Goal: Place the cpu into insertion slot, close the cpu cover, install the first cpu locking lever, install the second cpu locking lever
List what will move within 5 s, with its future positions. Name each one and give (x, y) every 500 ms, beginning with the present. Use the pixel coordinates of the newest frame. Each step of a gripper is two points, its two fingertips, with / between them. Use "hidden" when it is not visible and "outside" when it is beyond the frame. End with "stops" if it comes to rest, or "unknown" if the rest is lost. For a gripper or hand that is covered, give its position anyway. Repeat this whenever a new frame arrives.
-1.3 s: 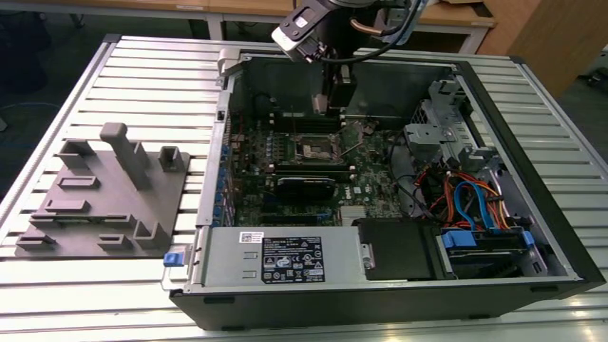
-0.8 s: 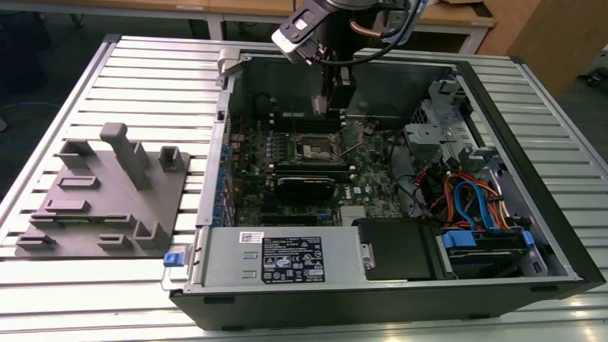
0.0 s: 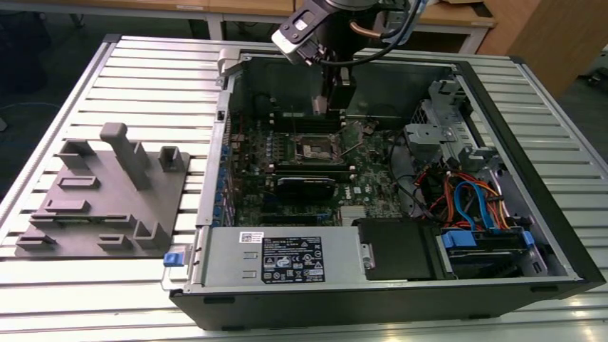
silver square CPU: (328, 105) (327, 108) (326, 111) (326, 114) (325, 117) (324, 121) (323, 124) (323, 126) stops
gripper: (329, 124)/(326, 106) (329, 126)/(326, 107) (328, 130)/(325, 111) (327, 133)/(324, 115) (326, 137)/(324, 118) (326, 140)/(323, 121) (324, 143)/(322, 125) stops

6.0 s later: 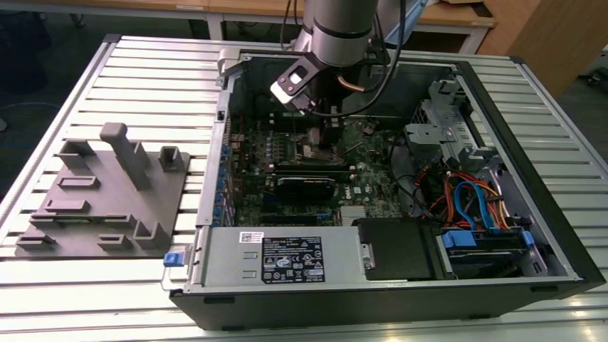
silver square CPU: (321, 135) (320, 137) (320, 140) (319, 141) (318, 143) stops

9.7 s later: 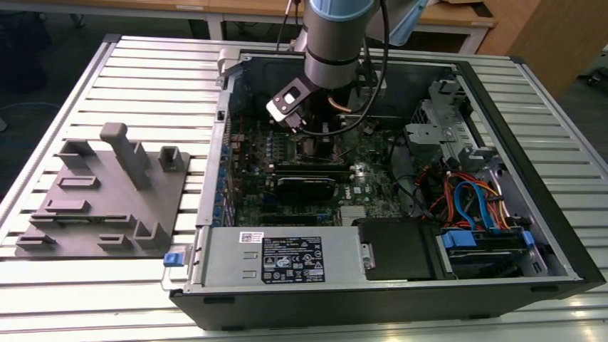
gripper: (316, 163)/(315, 145) (317, 164)/(315, 144) (317, 163)/(315, 143) (317, 161)/(316, 141) (317, 158)/(316, 141) (317, 154)/(316, 146) (316, 151)/(316, 150) stops

